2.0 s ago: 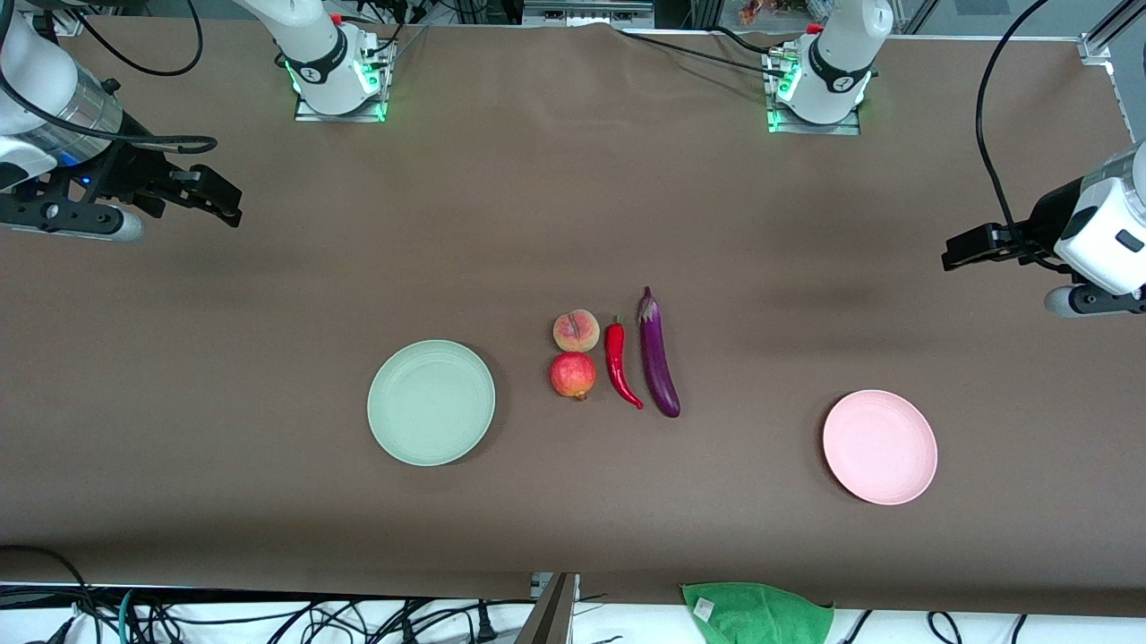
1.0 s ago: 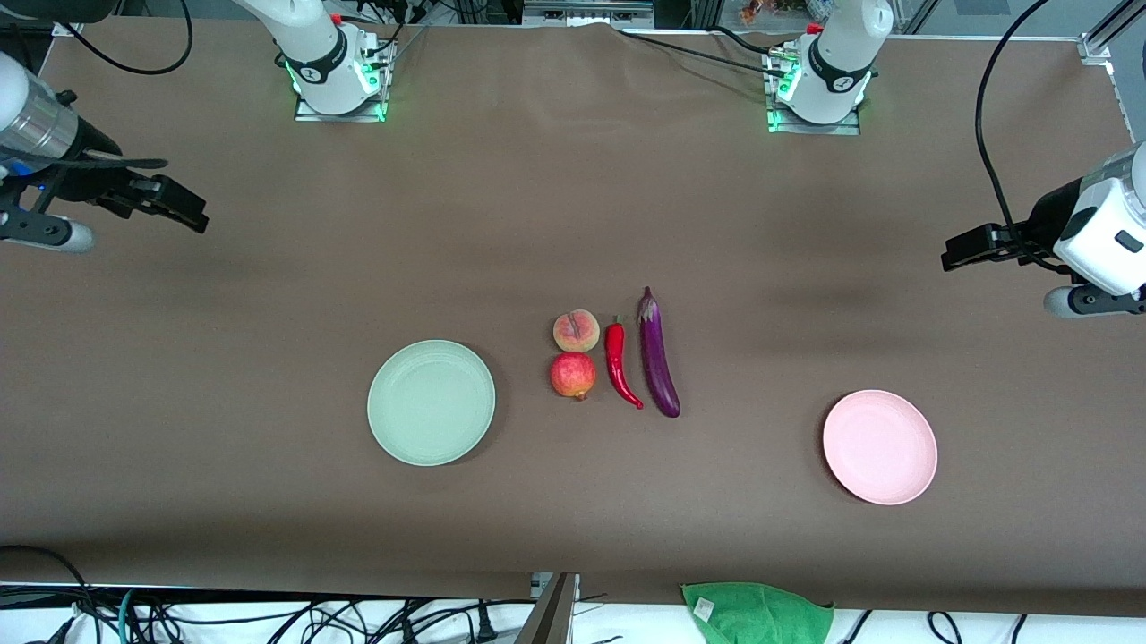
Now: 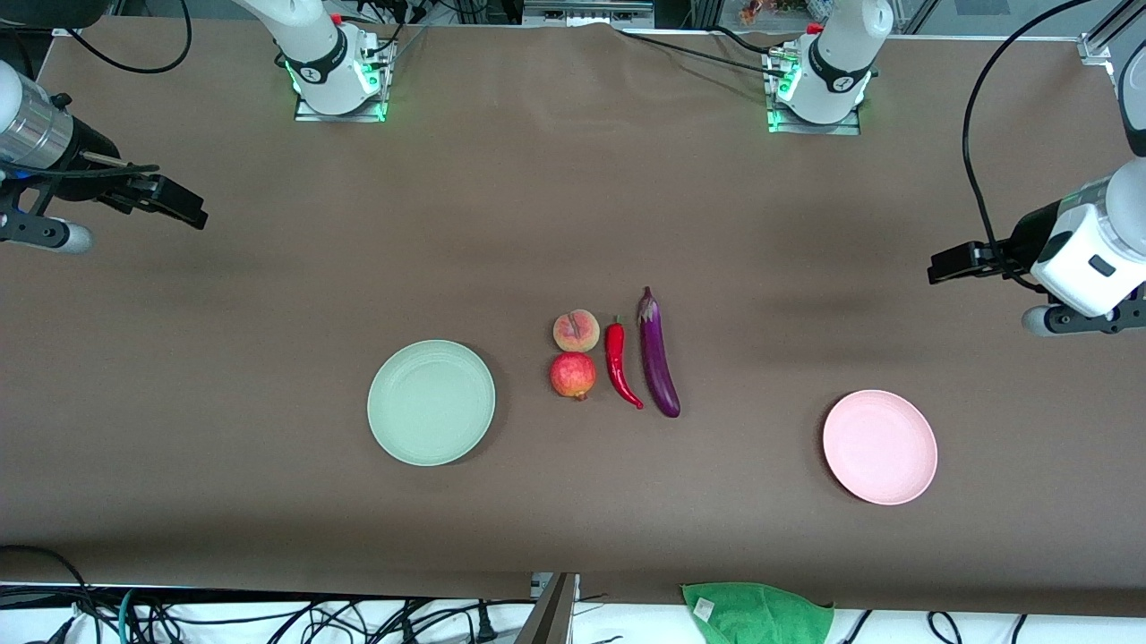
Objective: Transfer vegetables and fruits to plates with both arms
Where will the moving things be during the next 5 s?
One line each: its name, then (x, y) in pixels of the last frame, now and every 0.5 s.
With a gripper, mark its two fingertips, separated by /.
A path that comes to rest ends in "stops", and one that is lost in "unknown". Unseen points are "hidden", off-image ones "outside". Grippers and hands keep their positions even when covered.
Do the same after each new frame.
purple eggplant: (657, 356) (657, 356) (657, 356) (657, 356) (657, 356) (657, 356) (670, 361) (729, 384) (846, 406) (877, 399) (872, 404)
robot's left gripper: (931, 276)/(998, 271) (885, 307)/(946, 304) (772, 352)/(825, 343) (705, 381)/(753, 369) (663, 382)/(710, 371) (639, 373)/(685, 363) (645, 372)/(670, 366) (711, 398)/(732, 397) (825, 424)/(848, 425) (859, 414)/(881, 415) (849, 410)/(869, 410)
robot's right gripper: (132, 207)/(200, 223) (141, 208)/(209, 222) (141, 208)/(209, 221) (140, 208)/(208, 222) (141, 210)/(209, 223) (139, 217)/(210, 224) (218, 247)/(284, 248) (352, 311)/(409, 309) (486, 343)/(537, 345) (525, 351)/(573, 354) (543, 338)/(590, 340)

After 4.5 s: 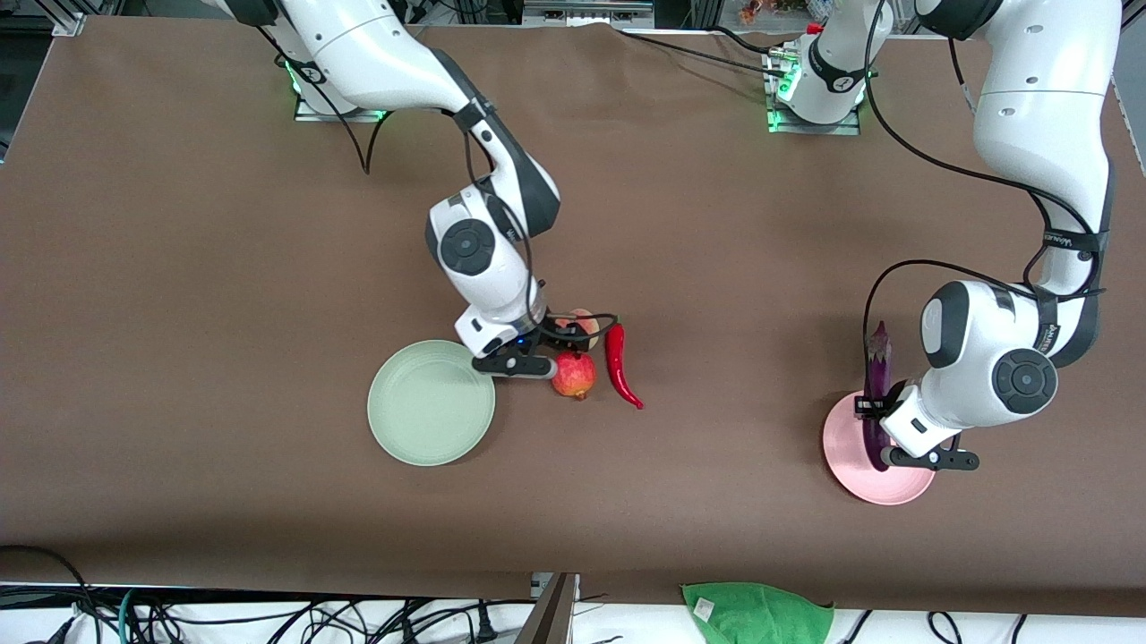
peach: (577, 331) (577, 331) (577, 331) (531, 339) (459, 351) (405, 365) (398, 384) (390, 398) stops
red chili pepper: (618, 365) (618, 365) (618, 365) (618, 365) (618, 365) (618, 365) (618, 365) (618, 365) (618, 365) (630, 369) (726, 400)
purple eggplant: (877, 399) (872, 404) (867, 410) (863, 414) (860, 419) stops
robot's left gripper: (859, 414)/(881, 415) (849, 410)/(868, 410) (850, 425)/(870, 425) (852, 435)/(877, 435) (847, 440)/(895, 439) (783, 432)/(830, 426) (694, 402)/(742, 396) (628, 367)/(673, 364) (605, 345)/(649, 344) (602, 337)/(633, 337) (657, 360)/(673, 360)
robot's right gripper: (526, 351)/(573, 354) (543, 338)/(590, 340) (543, 337)/(589, 339) (536, 338)/(573, 340) (451, 357)/(492, 361) (367, 380)/(409, 381) (363, 382)/(415, 383) (409, 377)/(459, 384) (505, 375)/(549, 391) (529, 373)/(571, 391) (543, 372)/(581, 390)

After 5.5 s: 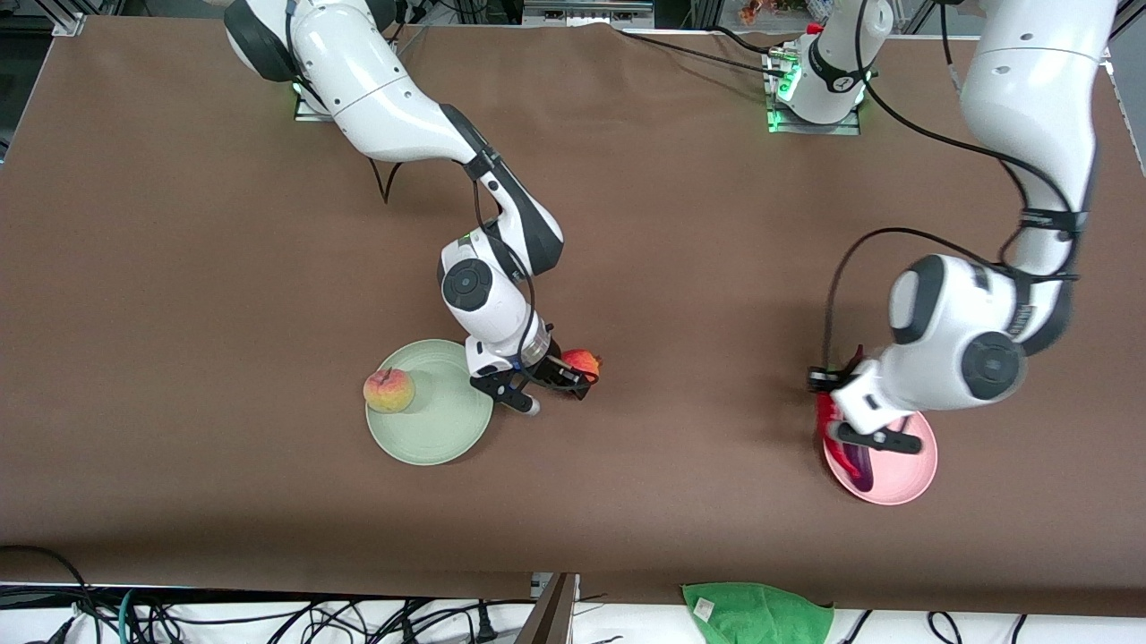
red pomegranate: (578, 368) (574, 368) (573, 364) (575, 361) (571, 356) (558, 357) (497, 367) (453, 380) (461, 393) (463, 404) (466, 404)
red chili pepper: (831, 435) (878, 441) (891, 449) (881, 447) stops
robot's left gripper: (813, 387)/(831, 390) (870, 393)/(887, 399) (878, 408)/(895, 413) (869, 419)/(913, 429) (911, 403)/(967, 416) (973, 338)/(1041, 351) (996, 265)/(1066, 262) (997, 255)/(1065, 248) stops
robot's right gripper: (547, 380)/(577, 394) (493, 406)/(504, 411) (537, 370)/(571, 390) (544, 362)/(583, 385) (540, 351)/(574, 377) (543, 353)/(574, 376) (462, 365)/(500, 385) (425, 375)/(464, 392) (406, 377)/(452, 393) (346, 366)/(399, 377) (232, 287)/(299, 285)

